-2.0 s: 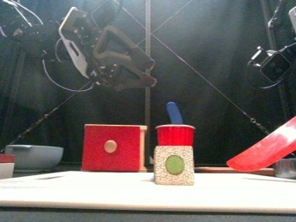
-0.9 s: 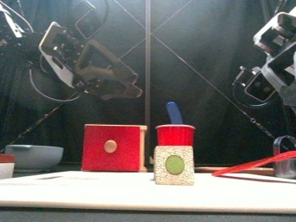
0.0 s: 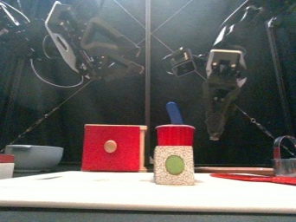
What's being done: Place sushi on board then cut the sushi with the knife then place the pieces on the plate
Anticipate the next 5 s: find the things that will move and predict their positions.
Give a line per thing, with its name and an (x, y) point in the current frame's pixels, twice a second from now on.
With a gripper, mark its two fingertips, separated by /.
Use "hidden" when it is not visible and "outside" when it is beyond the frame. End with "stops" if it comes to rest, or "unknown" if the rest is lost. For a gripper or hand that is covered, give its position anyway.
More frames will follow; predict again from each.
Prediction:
sushi piece with green dot: hidden hidden hidden hidden hidden hidden (218, 153) (215, 157) (212, 160) (210, 163) (210, 163)
robot's left gripper: (128, 76)/(120, 59) (113, 87)/(107, 72) (108, 92)/(102, 77) (106, 93)/(100, 79) (105, 95)/(99, 80) (105, 95)/(99, 81) (105, 95)/(99, 81) (101, 98)/(95, 85) (104, 96)/(98, 82) (106, 96)/(102, 82) (105, 99)/(100, 87)
robot's right gripper: (203, 127)/(206, 134) (169, 129)/(169, 136) (156, 138)/(157, 144) (157, 146)/(158, 150) (174, 142)/(175, 147) (228, 134)/(231, 139) (207, 152)/(216, 155) (197, 155)/(214, 160) (211, 138)/(226, 144) (214, 123)/(212, 131) (169, 126)/(170, 132)

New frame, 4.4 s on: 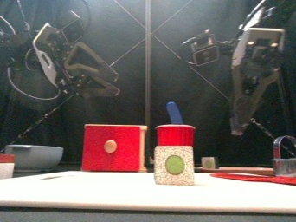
sushi piece with red dot: hidden hidden hidden hidden hidden (168, 151) (167, 154) (166, 160) (165, 164) (164, 164) (162, 164)
robot's left gripper: (106, 94)/(101, 80) (105, 98)/(101, 87) (103, 100)/(99, 88) (103, 101)/(99, 89) (102, 103)/(99, 92) (102, 104)/(98, 94) (100, 107)/(97, 96) (100, 107)/(97, 96) (100, 107)/(97, 96) (99, 108)/(96, 98) (97, 109)/(94, 99)
robot's right gripper: (230, 118)/(227, 130) (173, 124)/(174, 131) (164, 131)/(164, 139) (163, 133)/(163, 140) (163, 134)/(163, 141) (161, 139)/(162, 144) (170, 142)/(170, 147) (166, 127)/(167, 134) (166, 123)/(170, 137) (167, 132)/(171, 144) (163, 135)/(169, 147)

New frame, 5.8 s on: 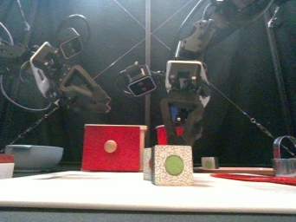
sushi piece with red dot: (159, 164) (157, 164) (156, 164) (158, 152) (171, 129) (231, 135) (236, 142) (231, 157) (232, 161) (234, 162) (235, 163)
robot's left gripper: (97, 110)/(93, 99) (95, 112)/(92, 101) (94, 114)/(91, 103) (94, 114)/(91, 105) (94, 115)/(90, 105) (94, 115)/(90, 105) (94, 116)/(91, 106) (94, 117)/(91, 107) (92, 120)/(88, 111) (95, 120)/(91, 110) (99, 119)/(96, 109)
robot's right gripper: (167, 146)/(172, 155) (161, 148)/(166, 156) (159, 148)/(162, 153) (162, 144)/(164, 148) (171, 120)/(174, 123) (230, 132)/(231, 133) (234, 140)/(242, 143) (227, 159)/(239, 162) (221, 158)/(238, 163) (210, 125)/(225, 135) (210, 107)/(213, 123)

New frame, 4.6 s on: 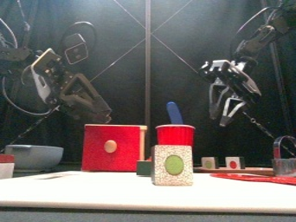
dark green sushi piece: (150, 168) (150, 168) (150, 168) (149, 168) (149, 168) (149, 168) (149, 168) (149, 168) (145, 168) stops
robot's left gripper: (96, 120)/(92, 110) (99, 119)/(96, 109) (98, 119)/(95, 109) (94, 124)/(90, 115) (93, 125)/(89, 116) (92, 125)/(89, 116) (92, 125)/(89, 116) (95, 123)/(92, 114) stops
robot's right gripper: (207, 115)/(221, 127) (198, 106)/(201, 121) (158, 132)/(161, 136) (141, 145)/(148, 148) (140, 144)/(149, 150) (140, 145)/(150, 151) (143, 144)/(153, 151) (146, 145)/(156, 153) (139, 146)/(150, 154) (137, 147)/(147, 155) (136, 146)/(147, 155)

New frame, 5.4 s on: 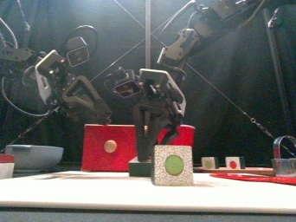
dark green sushi piece: (143, 168) (147, 168) (147, 168) (147, 168) (147, 168) (147, 168) (147, 168) (147, 168) (147, 168) (148, 167) (152, 167)
robot's left gripper: (96, 122)/(94, 112) (101, 107)/(100, 94) (100, 100)/(102, 85) (99, 101)/(103, 86) (97, 103)/(102, 89) (93, 102)/(98, 87) (90, 102)/(94, 87) (87, 105)/(92, 92) (81, 101)/(86, 87) (78, 99)/(82, 84) (78, 99)/(82, 84)
robot's right gripper: (138, 145)/(148, 154) (141, 127)/(150, 138) (91, 46)/(103, 79) (93, 45)/(103, 75) (91, 43)/(103, 77) (110, 76)/(126, 104) (144, 125)/(158, 138) (133, 143)/(149, 151) (125, 147)/(144, 157) (126, 150)/(144, 159) (128, 151)/(144, 159)

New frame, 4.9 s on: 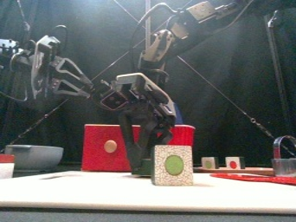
dark green sushi piece: (148, 167) (163, 167) (192, 127) (217, 130) (242, 133) (253, 139) (249, 156) (248, 165) stops
robot's left gripper: (78, 99)/(82, 84) (78, 99)/(83, 84) (79, 98)/(84, 84) (80, 97)/(85, 82) (81, 97)/(85, 83) (81, 97)/(86, 84) (81, 98)/(86, 85) (81, 97)/(86, 83) (85, 92)/(90, 79) (89, 87)/(94, 72) (88, 88)/(93, 74)
robot's right gripper: (128, 151)/(143, 159) (141, 153)/(157, 158) (173, 120)/(188, 128) (213, 115)/(227, 121) (234, 126)/(250, 132) (235, 139)/(253, 146) (230, 154)/(248, 160) (229, 154)/(250, 161) (213, 114)/(224, 125) (197, 68)/(199, 92) (178, 69)/(181, 98)

